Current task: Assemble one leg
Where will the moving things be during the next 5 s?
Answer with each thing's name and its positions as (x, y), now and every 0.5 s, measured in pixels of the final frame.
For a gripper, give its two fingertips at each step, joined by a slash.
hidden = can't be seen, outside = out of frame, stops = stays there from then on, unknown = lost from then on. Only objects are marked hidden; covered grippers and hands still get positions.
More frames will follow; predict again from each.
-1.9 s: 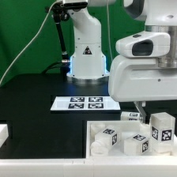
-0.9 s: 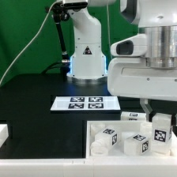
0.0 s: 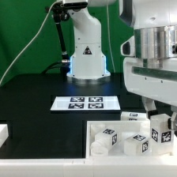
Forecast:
gripper: (155, 120)/(173, 127) (146, 120)/outside (147, 122)/outside (146, 124)/outside (151, 123)/(170, 121) (154, 122)/(170, 122) (153, 122)/(169, 124) (157, 121)/(168, 124) (154, 120)/(171, 126) (145, 120)/outside (141, 123)/outside

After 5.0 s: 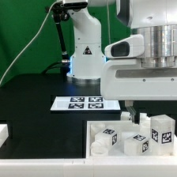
gripper: (141, 123)/outside (140, 125)/(175, 123) (142, 126)/(172, 122) (150, 125)/(164, 123) (156, 123)/(172, 124) (159, 122)/(173, 126) (155, 121)/outside (146, 122)/outside (143, 125)/outside (143, 127)/(173, 125) (152, 126)/(166, 125)

